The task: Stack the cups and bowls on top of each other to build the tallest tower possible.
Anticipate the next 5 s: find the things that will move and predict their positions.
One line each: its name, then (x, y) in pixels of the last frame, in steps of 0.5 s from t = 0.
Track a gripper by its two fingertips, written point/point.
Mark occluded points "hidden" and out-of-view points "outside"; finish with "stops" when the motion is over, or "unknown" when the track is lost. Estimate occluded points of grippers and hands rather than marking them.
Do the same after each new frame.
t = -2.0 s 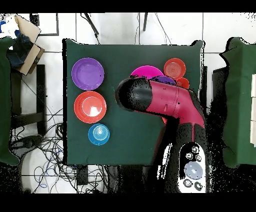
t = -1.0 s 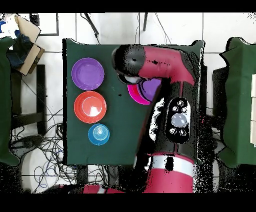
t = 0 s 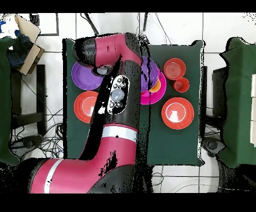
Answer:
purple bowl: (140, 74) (143, 72) (144, 72) (143, 75) (143, 80) (146, 83) (148, 84) (148, 80) (149, 78) (151, 79) (153, 82)
gripper: (124, 67)/(124, 67) (126, 65)/(126, 65) (127, 66)/(127, 66) (127, 67)/(127, 67) (127, 73)/(127, 73) (131, 76)/(131, 76) (132, 77)/(132, 77) (132, 73)/(132, 73) (133, 71)/(133, 71) (136, 73)/(136, 73) (138, 77)/(138, 77)

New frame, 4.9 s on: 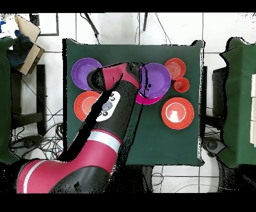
purple bowl: (153, 81) (155, 85) (153, 83) (152, 82) (152, 82) (151, 82) (151, 82) (151, 83) (150, 84) (149, 85) (149, 87)

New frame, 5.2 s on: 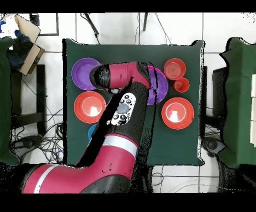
purple bowl: (150, 87) (150, 87) (150, 87) (150, 88) (151, 89) (152, 89) (153, 90) (152, 92) (150, 91) (148, 90) (147, 90)

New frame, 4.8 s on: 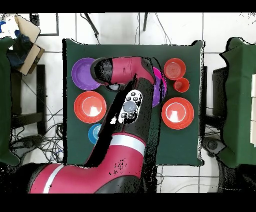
gripper: (134, 82)/(134, 82) (134, 82)/(134, 82) (134, 83)/(134, 83) (135, 81)/(135, 81) (132, 79)/(139, 82) (132, 79)/(139, 82) (132, 78)/(139, 81) (132, 75)/(139, 78) (131, 68)/(139, 71) (127, 63)/(135, 67) (121, 74)/(129, 79)

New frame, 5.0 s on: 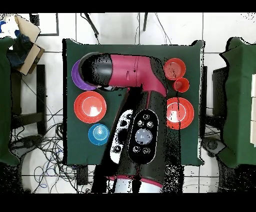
gripper: (121, 73)/(130, 77) (116, 85)/(124, 89) (109, 93)/(117, 97) (101, 99)/(109, 102) (96, 103)/(104, 106) (91, 108)/(98, 110) (93, 111)/(100, 114) (97, 120)/(104, 122) (95, 120)/(102, 123) (93, 120)/(100, 123) (93, 124)/(100, 127)

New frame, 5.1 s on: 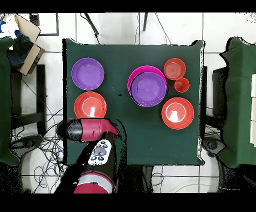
blue cup: hidden hidden hidden (99, 134) (99, 134) hidden hidden hidden hidden hidden (107, 140)
gripper: (93, 124)/(100, 127) (90, 124)/(97, 127) (85, 125)/(92, 128) (89, 131)/(96, 134) (91, 134)/(98, 136) (95, 136)/(101, 138) (93, 134)/(99, 137) (92, 133)/(99, 136) (97, 132)/(104, 134) (104, 130)/(110, 132) (106, 128)/(113, 130)

